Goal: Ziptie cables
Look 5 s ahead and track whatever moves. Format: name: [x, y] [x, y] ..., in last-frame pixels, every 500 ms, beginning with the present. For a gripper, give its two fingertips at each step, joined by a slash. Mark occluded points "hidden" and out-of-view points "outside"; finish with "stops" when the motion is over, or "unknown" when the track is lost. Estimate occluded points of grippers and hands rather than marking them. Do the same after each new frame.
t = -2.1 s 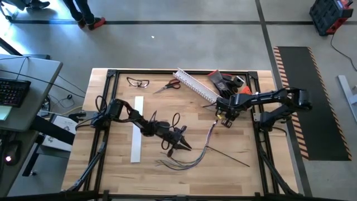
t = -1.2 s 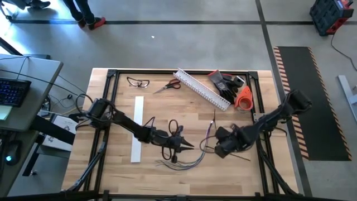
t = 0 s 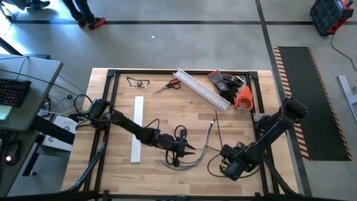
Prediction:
black zip tie: [219, 133] [219, 133] hidden [226, 167] [225, 169] [221, 174] [221, 175] [218, 173] hidden hidden hidden
robot's left gripper: [196, 150]/[196, 153] [196, 153]/[195, 155] [187, 157]/[187, 159] [183, 163]/[182, 166] [179, 159]/[176, 168] [178, 161]/[176, 169] [179, 162]/[179, 162] [186, 166]/[186, 166] [186, 166]/[186, 166] [182, 158]/[181, 163] [177, 150]/[177, 151]
robot's right gripper: [225, 164]/[230, 157] [224, 160]/[226, 156] [227, 162]/[228, 161] [247, 174]/[247, 174] [259, 187]/[259, 187] [253, 190]/[253, 190] [253, 191]/[253, 191] [251, 189]/[251, 189] [234, 182]/[234, 182] [207, 180]/[207, 180] [204, 174]/[204, 174]

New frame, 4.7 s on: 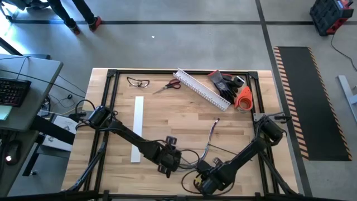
black zip tie: hidden hidden [192, 155] [192, 155] [191, 154] [190, 153] [192, 152] [194, 150] [194, 150] [198, 150] [203, 149]
robot's left gripper: [175, 151]/[174, 155] [185, 147]/[185, 147] [189, 144]/[189, 144] [185, 149]/[185, 149] [180, 160]/[180, 160] [178, 164]/[178, 164] [180, 163]/[180, 163] [190, 170]/[189, 174] [189, 172]/[188, 177] [188, 172]/[187, 178] [187, 174]/[186, 179]
robot's right gripper: [204, 175]/[204, 175] [204, 176]/[204, 176] [200, 185]/[202, 180] [201, 188]/[199, 178] [194, 183]/[190, 177] [193, 183]/[190, 181] [190, 179]/[190, 179] [192, 179]/[192, 179] [194, 180]/[193, 178] [194, 176]/[191, 174] [192, 173]/[192, 173]

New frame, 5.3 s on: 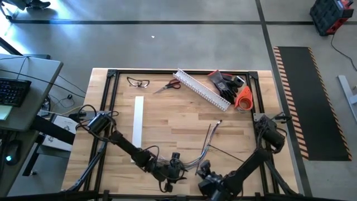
black zip tie: [202, 150] [202, 149] [203, 148] [203, 146] [203, 145] [204, 145] [208, 148] [211, 152] stops
black zip tie: [229, 155] [229, 155] [229, 155] [229, 155] [229, 155] [229, 155] [230, 156] [232, 164] stops
robot's left gripper: [188, 172]/[187, 178] [190, 170]/[189, 176] [189, 171]/[188, 176] [189, 171]/[188, 177] [195, 171]/[194, 176] stops
robot's right gripper: [197, 172]/[197, 172] [198, 178]/[197, 177] [198, 178]/[195, 173] [198, 174]/[198, 174] [204, 173]/[204, 173] [205, 172]/[201, 168] [200, 172]/[200, 172] [202, 173]/[202, 173] stops

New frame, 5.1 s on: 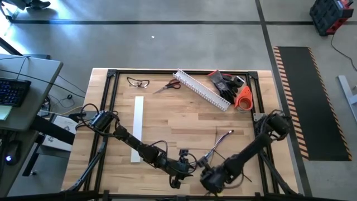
black zip tie: [213, 152] [215, 150] [217, 149] [217, 150] [217, 151] [217, 154] [218, 160] [217, 167] [211, 175] [207, 175] [201, 166]
black zip tie: [233, 165] [233, 166] [233, 166] [233, 166] [233, 166] [233, 166] [233, 166] [231, 169] [228, 175] [229, 179] [226, 176]
robot's left gripper: [194, 170]/[193, 175] [201, 169]/[199, 175] [219, 162]/[218, 168] [218, 165]/[217, 167] [215, 171]/[215, 171] [201, 171]/[200, 171] [209, 158]/[209, 166] [207, 153]/[208, 158] [211, 156]/[211, 156] [214, 160]/[214, 160] [205, 152]/[205, 156]
robot's right gripper: [202, 176]/[202, 175] [209, 170]/[209, 170] [213, 168]/[213, 168] [215, 169]/[215, 169] [216, 169]/[216, 169] [213, 173]/[213, 173] [219, 184]/[219, 184] [221, 191]/[221, 191] [221, 199]/[221, 199] [214, 198]/[214, 198] [203, 188]/[203, 188]

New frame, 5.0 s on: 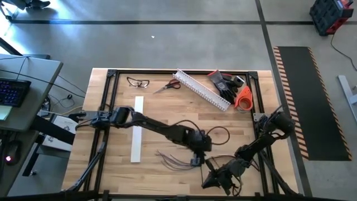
black zip tie: [201, 166] [200, 160] [200, 159] [198, 162] [195, 165] [190, 161] [190, 155] [191, 155] [191, 155] [193, 154] [194, 154]
robot's left gripper: [205, 152]/[205, 156] [201, 172]/[200, 176] [205, 153]/[204, 155] [198, 153]/[198, 153] [183, 149]/[183, 149] [184, 149]/[184, 150] [182, 164]/[181, 167] [189, 172]/[189, 175] [190, 172]/[190, 175] [191, 173]/[191, 175] [194, 170]/[193, 173]
robot's right gripper: [203, 188]/[203, 188] [204, 184]/[204, 184] [206, 183]/[206, 183] [207, 183]/[207, 183] [197, 184]/[197, 184] [188, 178]/[188, 178] [186, 172]/[186, 172] stops

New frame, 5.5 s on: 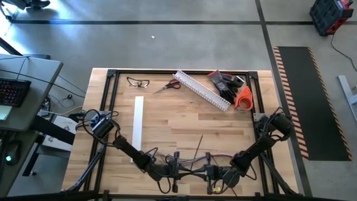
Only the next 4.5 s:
robot's right gripper: [191, 173]/[191, 173] [192, 177]/[191, 171] [203, 150]/[206, 143] [197, 137]/[203, 128] [197, 141]/[201, 135] [196, 143]/[199, 137] [193, 145]/[195, 138] [191, 139]/[193, 132] [194, 143]/[196, 135] [193, 149]/[194, 141]

